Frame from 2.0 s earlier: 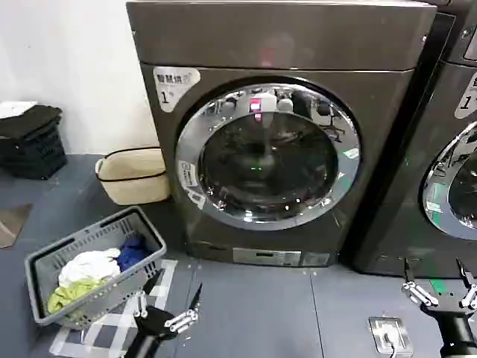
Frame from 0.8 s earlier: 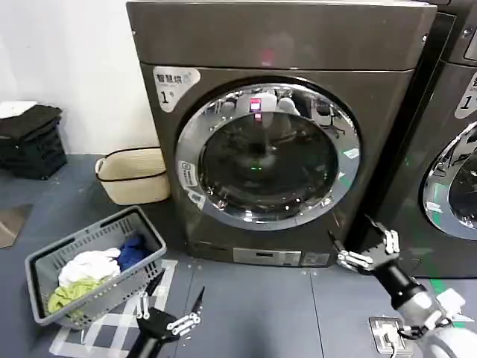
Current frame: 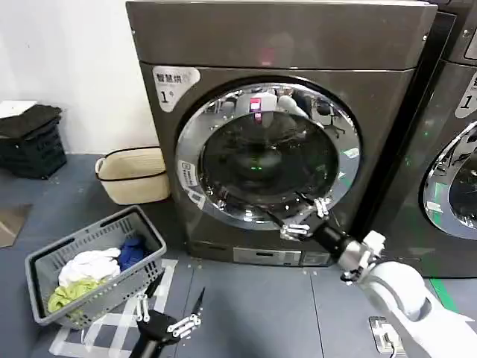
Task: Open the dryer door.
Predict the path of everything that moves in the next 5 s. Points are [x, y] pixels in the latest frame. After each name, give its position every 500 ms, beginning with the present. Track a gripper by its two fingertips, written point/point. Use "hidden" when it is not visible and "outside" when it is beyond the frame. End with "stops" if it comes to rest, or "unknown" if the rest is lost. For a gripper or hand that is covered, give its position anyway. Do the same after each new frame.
round glass dryer door with chrome rim: [268, 157] [268, 157] [268, 157] [268, 157] [268, 157] [268, 157] [268, 157] [268, 157] [267, 160] [266, 163] [265, 169]
robot's left gripper: [162, 273]/[196, 283] [160, 272]/[195, 282] [160, 271]/[194, 281] [159, 270]/[194, 280] [158, 270]/[193, 279] [156, 269]/[191, 279] [156, 269]/[191, 279] [155, 268]/[190, 278] [153, 268]/[188, 277] [142, 268]/[177, 276] [111, 263]/[146, 269]
robot's right gripper: [261, 198]/[282, 182] [246, 188]/[266, 173] [233, 184]/[252, 168] [216, 184]/[234, 168] [200, 186]/[218, 169] [189, 184]/[207, 167] [178, 183]/[196, 166] [167, 185]/[185, 167] [164, 195]/[180, 175] [167, 211]/[181, 189] [174, 230]/[186, 204]

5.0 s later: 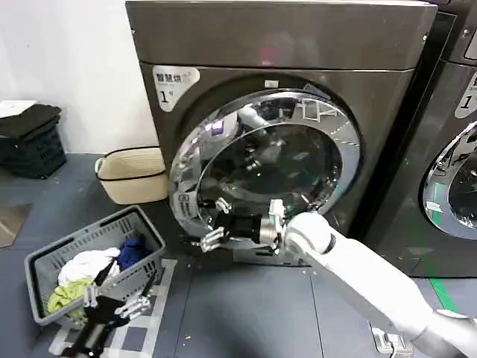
round glass dryer door with chrome rim: [265, 169] [265, 181] [270, 194] [277, 204] [280, 208] [286, 212] [309, 229] [342, 242] [381, 249] [415, 247] [435, 239]
robot's left gripper: [111, 263]/[146, 269] [97, 250]/[132, 257] [109, 234]/[141, 245] [155, 218]/[181, 236] [187, 217]/[207, 240] [217, 217]/[236, 243] [245, 215]/[263, 243] [281, 216]/[299, 246] [317, 223]/[335, 256] [350, 225]/[368, 259] [384, 225]/[402, 259]
robot's right gripper: [174, 230]/[186, 204] [183, 257]/[192, 225] [199, 287]/[205, 247] [227, 299]/[234, 257] [281, 269]/[297, 238] [397, 253]/[431, 240] outside outside stops

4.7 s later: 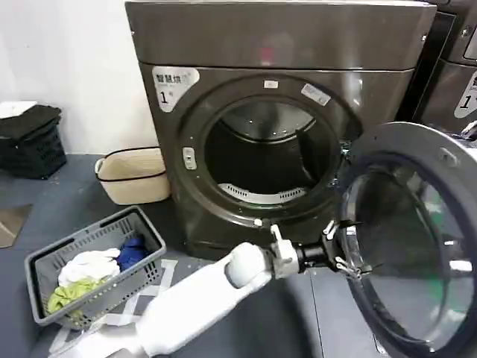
round glass dryer door with chrome rim: [426, 245] [440, 235] [445, 228] [448, 221] [446, 203] stops
robot's left gripper: [365, 226]/[384, 260] [392, 222]/[411, 257] [410, 219]/[429, 254] [420, 219]/[440, 255] [414, 210]/[438, 241] [392, 220]/[417, 250] [303, 221]/[327, 245] [202, 221]/[226, 229] [136, 234]/[161, 232] [100, 246]/[125, 234] [77, 258]/[100, 240]

